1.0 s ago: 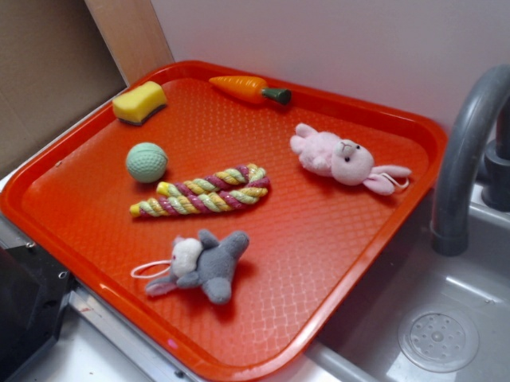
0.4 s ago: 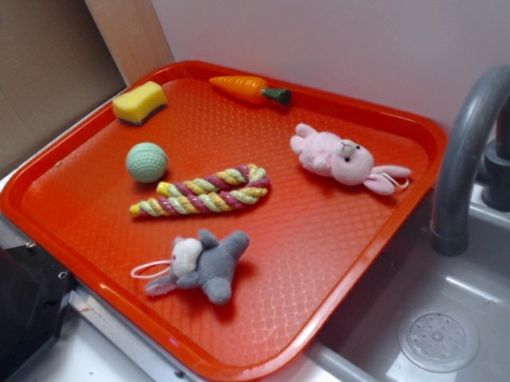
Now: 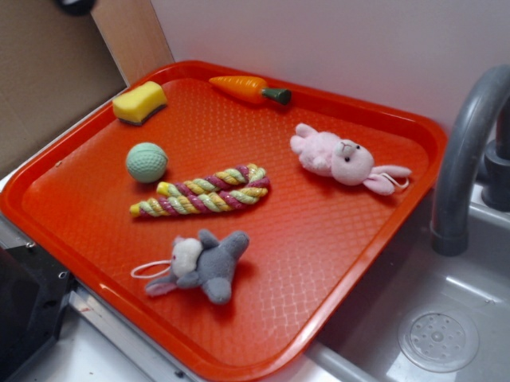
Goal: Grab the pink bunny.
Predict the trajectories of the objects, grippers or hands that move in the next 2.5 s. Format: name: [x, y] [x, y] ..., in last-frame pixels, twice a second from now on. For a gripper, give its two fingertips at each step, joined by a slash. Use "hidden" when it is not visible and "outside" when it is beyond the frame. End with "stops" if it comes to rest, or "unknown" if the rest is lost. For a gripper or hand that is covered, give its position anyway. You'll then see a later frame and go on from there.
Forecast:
pink plush bunny: [343, 160] [343, 160] [343, 160] [344, 160] [345, 158] [308, 96]
black robot gripper: outside outside [269, 123]/[277, 84] [300, 180]/[311, 140] [304, 204]/[313, 169] [281, 153]/[284, 122]

